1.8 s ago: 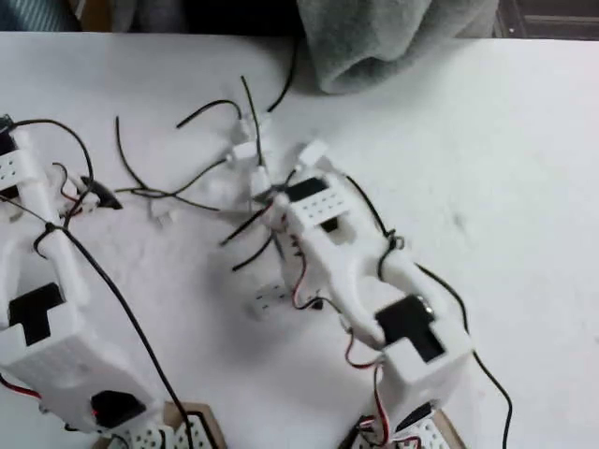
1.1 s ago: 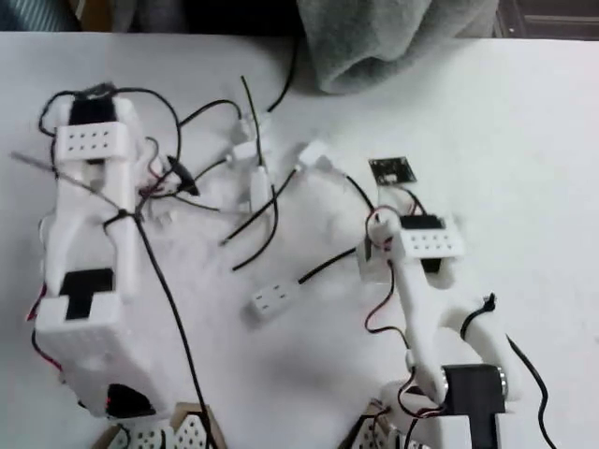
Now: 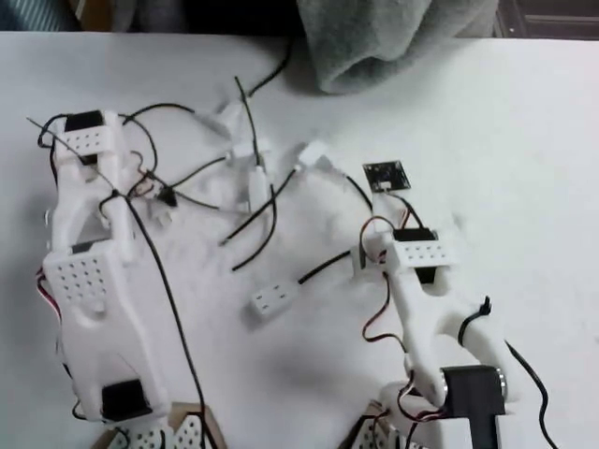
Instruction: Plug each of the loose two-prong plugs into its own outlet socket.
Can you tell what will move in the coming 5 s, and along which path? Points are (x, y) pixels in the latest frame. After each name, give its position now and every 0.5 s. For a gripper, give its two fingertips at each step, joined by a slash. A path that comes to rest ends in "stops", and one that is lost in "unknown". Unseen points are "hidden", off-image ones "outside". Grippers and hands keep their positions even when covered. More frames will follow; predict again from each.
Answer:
white two-prong plug with black cord: (160, 211) (158, 209) (158, 207) (177, 190) (182, 142) (146, 126) (96, 146) (73, 158) (120, 152) (162, 155) (181, 159)
left gripper: (176, 207)/(143, 208) (169, 209)/(145, 208) (166, 217)/(148, 211) (188, 201)/(172, 194) (191, 142)/(176, 141) (161, 120)/(139, 124) (114, 138)/(80, 152) (80, 151)/(62, 164) (119, 142)/(124, 151) (159, 145)/(168, 154) (179, 148)/(188, 157)
right gripper: (369, 260)/(380, 258) (369, 260)/(380, 258) (369, 260)/(380, 258) (369, 261)/(380, 259) (369, 261)/(380, 259) (369, 261)/(380, 259) (369, 261)/(380, 259) (366, 261)/(377, 259) (359, 239)/(371, 237) (275, 226)/(293, 211) (214, 186)/(234, 169)

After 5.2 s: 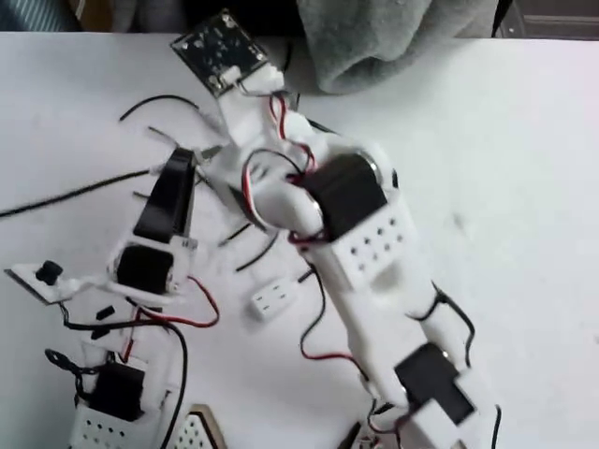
white two-prong plug with black cord: (183, 161) (179, 161) (178, 162) (180, 160) (183, 166) (183, 169) (179, 181) (174, 193) (197, 229) (255, 274) (267, 290)
left gripper: (182, 149)/(191, 157) (177, 149)/(186, 157) (178, 149)/(187, 157) (181, 148)/(190, 156) (186, 151)/(194, 160) (182, 165)/(188, 171) (186, 174)/(179, 178) (190, 184)/(169, 184) (210, 229)/(193, 223) (262, 279)/(251, 268) (271, 297)/(262, 284)
right gripper: (201, 161)/(220, 147) (191, 145)/(201, 130) (190, 143)/(200, 128) (197, 126)/(212, 111) (395, 120)/(408, 112) (473, 210)/(485, 210) (462, 240)/(474, 241) (451, 270)/(463, 272) (449, 276)/(461, 278) (460, 279)/(471, 282) (459, 278)/(470, 281)

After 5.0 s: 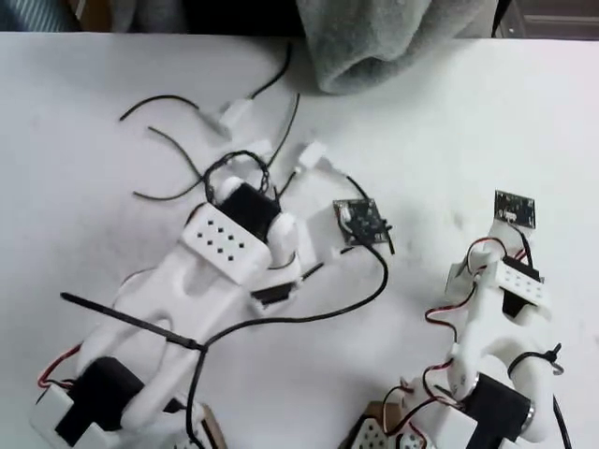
white two-prong plug with black cord: (267, 290) (268, 296) (266, 297) (264, 296) (263, 295) (259, 297) (259, 297) (267, 290) (257, 286) (251, 219) (248, 142)
white multi-outlet socket with black cord: (273, 298) (273, 298) (273, 298) (273, 298) (272, 299) (267, 300) (266, 300) (271, 293) (264, 290) (258, 223) (256, 146)
left gripper: (271, 297)/(262, 284) (272, 301)/(262, 290) (271, 302)/(260, 291) (270, 301)/(259, 290) (268, 301)/(257, 290) (265, 303)/(254, 291) (267, 307)/(253, 292) (281, 317)/(260, 289) (267, 299)/(251, 282) (259, 225)/(244, 215) (256, 147)/(241, 138)

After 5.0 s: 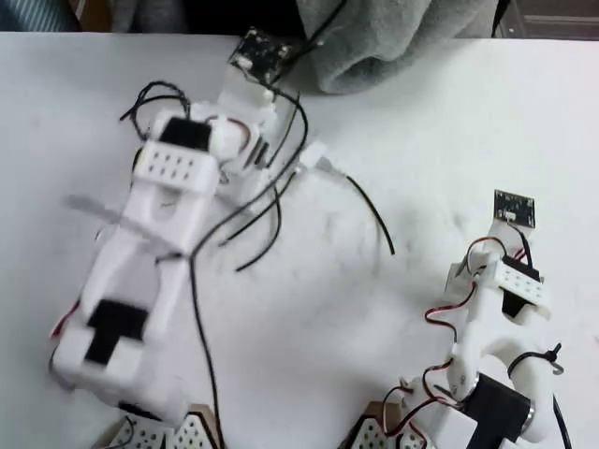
left gripper: (256, 147)/(241, 138) (254, 152)/(237, 140) (230, 96)/(195, 82) (77, 77)/(53, 79) (51, 322)/(41, 328) (108, 381)/(97, 387) (139, 296)/(125, 296) (155, 269)/(145, 266) (159, 285)/(148, 282) (154, 309)/(142, 307) (150, 316)/(138, 315)
right gripper: (459, 278)/(470, 281) (459, 277)/(470, 280) (459, 277)/(470, 280) (461, 269)/(473, 272) (483, 189)/(495, 192) (475, 154)/(486, 155) (417, 233)/(427, 232) (387, 271)/(396, 269) (378, 298)/(387, 295) (376, 316)/(387, 312) (376, 316)/(387, 312)

